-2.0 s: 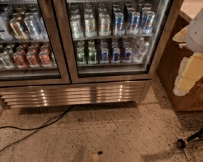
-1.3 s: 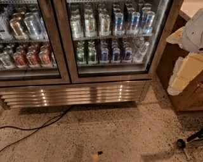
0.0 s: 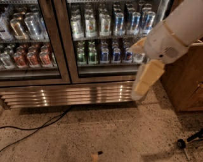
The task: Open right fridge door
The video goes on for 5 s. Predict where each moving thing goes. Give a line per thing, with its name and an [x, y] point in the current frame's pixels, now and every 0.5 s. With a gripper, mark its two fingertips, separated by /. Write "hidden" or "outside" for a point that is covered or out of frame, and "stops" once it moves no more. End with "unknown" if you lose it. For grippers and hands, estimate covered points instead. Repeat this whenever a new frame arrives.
robot gripper: [130, 50]/[134, 98] [101, 62]/[105, 106] [91, 67]/[93, 109] [89, 68]/[91, 110] [87, 70]/[89, 111] [108, 69]/[108, 113] [115, 69]/[115, 113] [113, 68]/[116, 111] [111, 67]/[116, 109] [110, 66]/[117, 107] [110, 60]/[118, 101]

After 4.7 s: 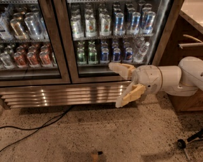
glass fridge door with steel frame: [116, 39] [116, 39] [116, 39] [116, 39] [116, 39] [125, 42] [135, 45] [148, 50] [163, 57] [158, 61] [153, 61]
robot gripper: [109, 65]/[117, 106] [111, 57]/[118, 98] [112, 49]/[119, 91] [112, 41]/[120, 85] [113, 33]/[121, 79] [111, 28]/[116, 70] [109, 24]/[111, 61] [107, 21]/[108, 55] [107, 21]/[107, 55] [107, 21]/[107, 55] [105, 20]/[105, 52]

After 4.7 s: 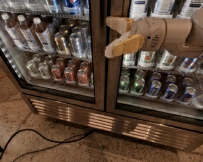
glass fridge door with steel frame: [157, 62] [151, 60] [145, 58] [144, 59] [129, 53] [150, 60] [157, 63] [157, 63] [155, 61] [153, 58] [152, 55]
robot gripper: [107, 21]/[107, 55] [104, 20]/[104, 50] [102, 19]/[101, 46] [102, 18]/[100, 43] [101, 19]/[97, 46] [104, 19]/[98, 45] [105, 19]/[96, 42] [105, 19]/[93, 37] [102, 19]/[93, 32] [98, 20]/[94, 28] [100, 20]/[94, 28]

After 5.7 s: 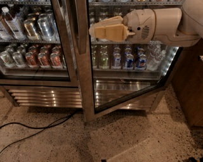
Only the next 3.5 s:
glass fridge door with steel frame: [130, 51] [105, 50] [97, 49] [97, 49] [97, 49] [106, 51] [135, 55] [164, 58]
robot gripper: [91, 29]/[90, 32] [91, 29]/[90, 32] [89, 45]/[88, 48] [86, 66]/[85, 68] [80, 77]/[78, 80] [73, 87]/[72, 90] [66, 95]/[65, 98] [60, 103]/[58, 106]

